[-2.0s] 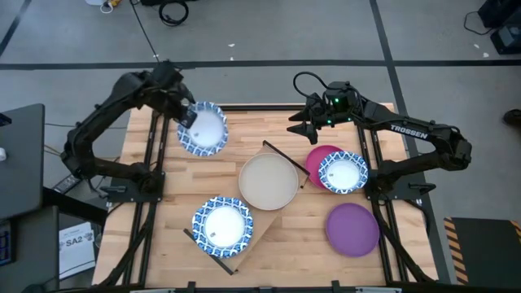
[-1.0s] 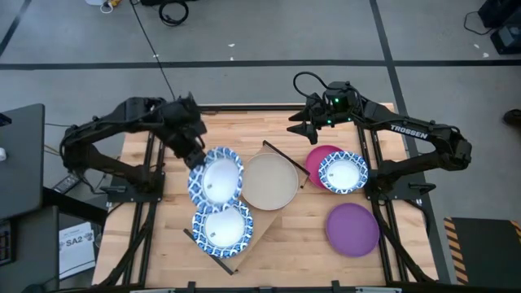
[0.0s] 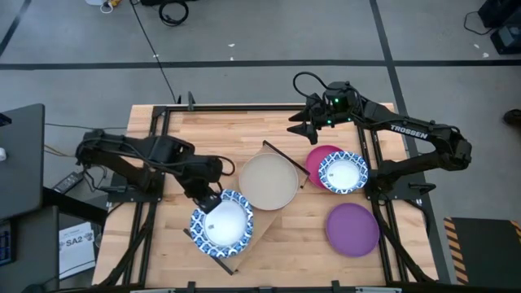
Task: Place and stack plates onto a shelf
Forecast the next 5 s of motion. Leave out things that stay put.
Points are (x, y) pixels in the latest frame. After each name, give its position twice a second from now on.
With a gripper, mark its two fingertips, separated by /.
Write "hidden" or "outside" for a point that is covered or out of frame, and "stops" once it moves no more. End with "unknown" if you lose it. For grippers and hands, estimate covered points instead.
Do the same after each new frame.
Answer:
robot's left gripper: (209, 204)/(209, 205) (207, 204)/(207, 205) (207, 203)/(208, 204) (207, 200)/(210, 202) (207, 196)/(212, 203) (202, 206)/(209, 214) (204, 204)/(209, 211) (219, 194)/(224, 202) (218, 205)/(223, 213) (218, 194)/(220, 204) (212, 157)/(213, 168)
robot's right gripper: (287, 129)/(289, 121) (287, 130)/(289, 121) (287, 130)/(289, 121) (287, 130)/(289, 121) (288, 131)/(290, 122) (288, 131)/(290, 122) (288, 131)/(290, 122) (288, 132)/(290, 123) (288, 132)/(290, 123) (289, 133)/(291, 124) (297, 132)/(300, 124)

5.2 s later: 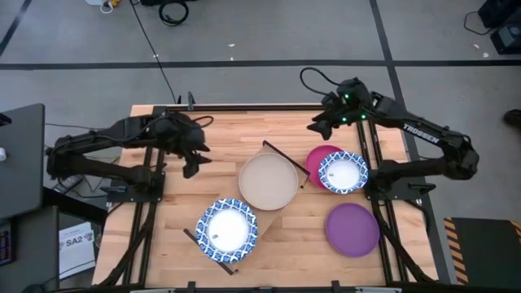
small blue patterned paper plate: (343, 172) (343, 172) (343, 172) (343, 172) (343, 172) (343, 172) (343, 172) (344, 171) (345, 171) (343, 156) (336, 129)
robot's left gripper: (210, 151)/(212, 161) (220, 148)/(221, 156) stops
robot's right gripper: (306, 128)/(311, 121) (328, 136)/(336, 131) (341, 143)/(350, 136) (346, 153)/(354, 146) (347, 156)/(356, 150) (347, 157)/(356, 151) (347, 163)/(355, 156) (350, 161)/(353, 158) (350, 157)/(350, 157) (349, 144)/(349, 144) (347, 116)/(347, 116)

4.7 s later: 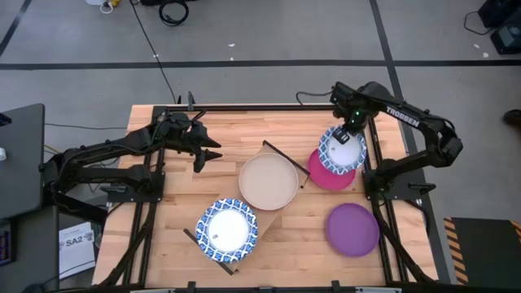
small blue patterned paper plate: (342, 150) (331, 116) (300, 112) (277, 149) (253, 185) (234, 214) stops
robot's right gripper: (351, 135)/(351, 135) (344, 103)/(344, 103) (316, 101)/(316, 101) (276, 131)/(276, 131) (245, 176)/(245, 176) (241, 197)/(241, 197) (241, 198)/(241, 198) (242, 199)/(242, 199) (241, 200)/(242, 198) (239, 199)/(241, 193) (238, 192)/(240, 185)

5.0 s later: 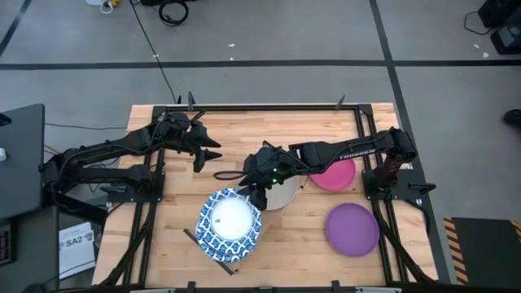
robot's right gripper: (238, 192)/(240, 185) (241, 199)/(242, 192) (241, 205)/(241, 198) (244, 199)/(244, 192) (272, 208)/(271, 200) (320, 217)/(320, 208) (336, 212)/(337, 203) (345, 207)/(347, 200) (343, 206)/(345, 200) (336, 204)/(337, 198) (338, 207)/(338, 200)

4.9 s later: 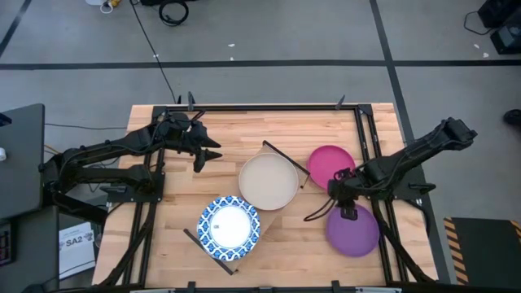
purple plate: (353, 230) (353, 230) (352, 230) (344, 233) (341, 235) (338, 231) (314, 207) (286, 174) (271, 170) (269, 173) (269, 175)
robot's right gripper: (336, 207)/(336, 200) (340, 208)/(340, 202) (340, 209)/(340, 204) (341, 210)/(341, 210) (340, 211)/(340, 211) (338, 207)/(338, 207) (320, 181)/(320, 181) (296, 145)/(297, 145) (285, 153)/(285, 152) stops

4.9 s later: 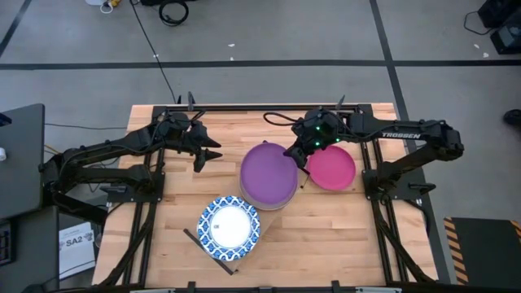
robot's left gripper: (221, 146)/(222, 155) (221, 146)/(222, 155) (221, 146)/(222, 155) (220, 145)/(221, 154) (208, 142)/(208, 152) (208, 158)/(206, 168) stops
robot's right gripper: (284, 155)/(284, 154) (284, 155)/(284, 154) (283, 156)/(285, 153) (281, 149)/(283, 144) (290, 128)/(292, 124) (310, 126)/(312, 121) (321, 133)/(323, 129) (320, 142)/(321, 137) (320, 150)/(320, 145) (321, 152)/(321, 150) (322, 153)/(322, 152)

